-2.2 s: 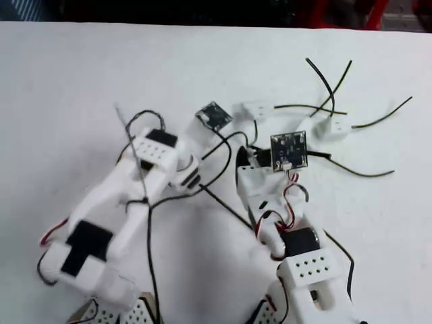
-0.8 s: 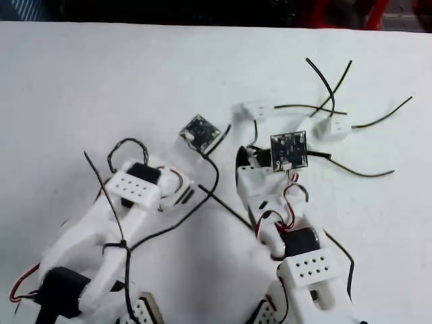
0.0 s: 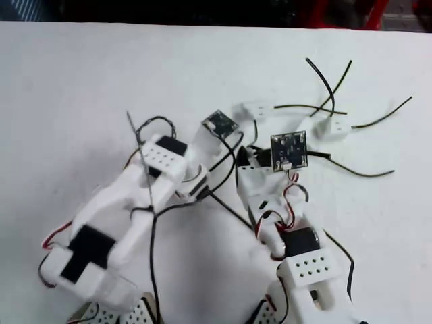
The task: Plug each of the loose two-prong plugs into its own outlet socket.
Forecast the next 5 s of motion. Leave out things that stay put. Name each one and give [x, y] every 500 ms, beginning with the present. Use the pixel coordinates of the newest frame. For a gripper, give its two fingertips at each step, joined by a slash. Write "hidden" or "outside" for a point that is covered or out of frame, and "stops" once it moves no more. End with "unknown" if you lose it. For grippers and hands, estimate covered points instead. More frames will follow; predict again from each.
white two-prong plug with black cord: [252, 158] [251, 158] [205, 192] [192, 196] [192, 191] [187, 188] [184, 191] [187, 192] [188, 194] [184, 193] [188, 144]
white cube socket with black cord: [193, 184] [194, 194] [194, 196] [194, 196] [194, 196] [194, 196] [194, 196] [194, 196] [194, 195] [191, 193] [198, 150]
left gripper: [185, 173]/[205, 194] [169, 163]/[188, 187] [100, 186]/[136, 194] [90, 196]/[127, 201] stops
right gripper: [242, 148]/[258, 151] [242, 148]/[257, 151] [198, 194]/[211, 188] [185, 198]/[198, 190] [184, 192]/[197, 185] [179, 188]/[192, 181] [176, 191]/[189, 184] [179, 194]/[192, 186] [181, 196]/[194, 188] [178, 195]/[190, 187] [181, 146]/[195, 139]

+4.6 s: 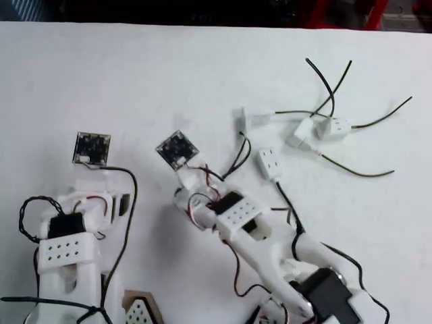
white two-prong plug with black cord: [184, 192] [190, 132] [202, 134] stops
white cube socket with black cord: [190, 193] [200, 140] [209, 136] stops
white two-prong plug with black cord: hidden hidden hidden hidden hidden [274, 245] [269, 241] [239, 229] [217, 221] [218, 229] [220, 234]
white socket with inserted plug: [255, 118] [255, 113] [261, 102] stops
right gripper: [177, 194]/[190, 187] [182, 134]/[196, 128] [196, 140]/[211, 131] [221, 177]/[235, 165] [246, 213]/[260, 199] [267, 243]/[280, 228] [263, 244]/[274, 232] [234, 234]/[244, 222] [211, 225]/[223, 213] [212, 232]/[224, 220] [214, 237]/[225, 226]

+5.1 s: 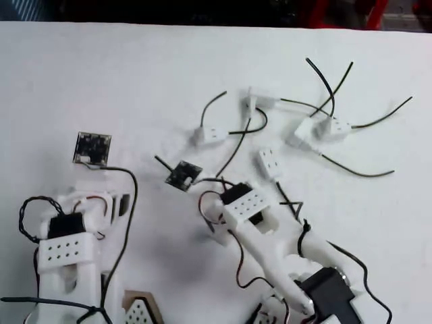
white two-prong plug with black cord: [220, 236] [216, 246] [219, 244] [223, 239] [222, 239] [221, 228] [214, 203] [209, 186] [220, 182] [300, 151] [350, 145]
left gripper: [92, 196]/[128, 203] [92, 196]/[128, 203] [92, 196]/[128, 203] [92, 196]/[128, 203] [92, 196]/[128, 203] [93, 196]/[129, 203] [103, 182]/[141, 188] [127, 162]/[168, 169] [156, 163]/[198, 175] [188, 155]/[224, 169] [244, 159]/[276, 173]
right gripper: [214, 238]/[225, 227] [209, 248]/[221, 237] [212, 247]/[225, 235] [217, 242]/[229, 231] [216, 242]/[228, 231] [216, 233]/[229, 222] [208, 208]/[223, 198] [200, 188]/[216, 181] [212, 184]/[226, 177] [295, 144]/[308, 147] [347, 134]/[357, 140]

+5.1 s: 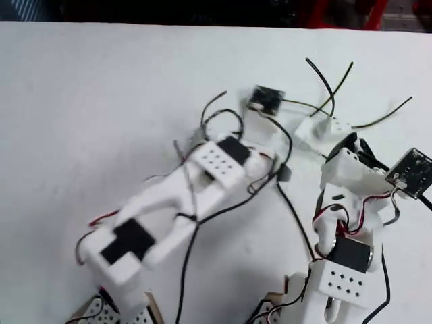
white two-prong plug with black cord: [358, 145] [358, 145] [355, 144] [349, 143] [328, 142] [288, 155] [239, 174] [209, 181] [209, 178] [211, 176] [209, 180]
left gripper: [257, 160]/[288, 175] [253, 157]/[277, 173] [248, 158]/[267, 173] [225, 165]/[240, 180] [192, 177]/[206, 196] [150, 184]/[170, 201] [105, 195]/[131, 204] [95, 201]/[120, 207] stops
right gripper: [354, 134]/[364, 140] [354, 134]/[364, 140] [352, 133]/[361, 139] [345, 131]/[355, 137] [323, 132]/[334, 137] [279, 149]/[293, 151] [230, 173]/[244, 169] [200, 181]/[214, 175] [200, 177]/[215, 172] [203, 175]/[217, 170] [202, 178]/[216, 173]

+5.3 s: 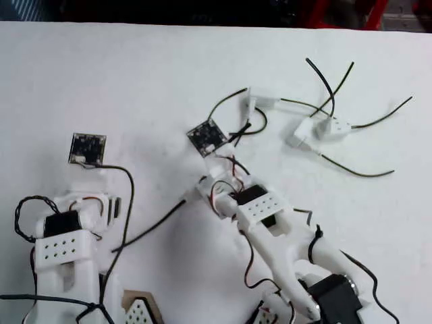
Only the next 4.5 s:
white two-prong plug with black cord: [208, 182] [214, 174] [225, 174] [236, 177] [241, 191] [242, 195] stops
long white socket with black cord: [200, 190] [208, 180] [213, 179] [217, 180] [223, 187] stops
left gripper: [94, 202]/[119, 207] [94, 202]/[119, 208] [95, 202]/[119, 208] [95, 202]/[119, 208] [92, 203]/[120, 203] [101, 204]/[121, 205] [107, 201]/[121, 201] [111, 196]/[122, 195] [111, 217]/[121, 218] [111, 219]/[121, 220]
right gripper: [200, 181]/[215, 176] [206, 169]/[221, 165] [222, 171]/[240, 167] [242, 176]/[263, 171] [259, 188]/[280, 192] [264, 199]/[276, 200] [272, 205]/[281, 205] [281, 209]/[290, 210] [279, 223]/[288, 224] [279, 223]/[288, 224]

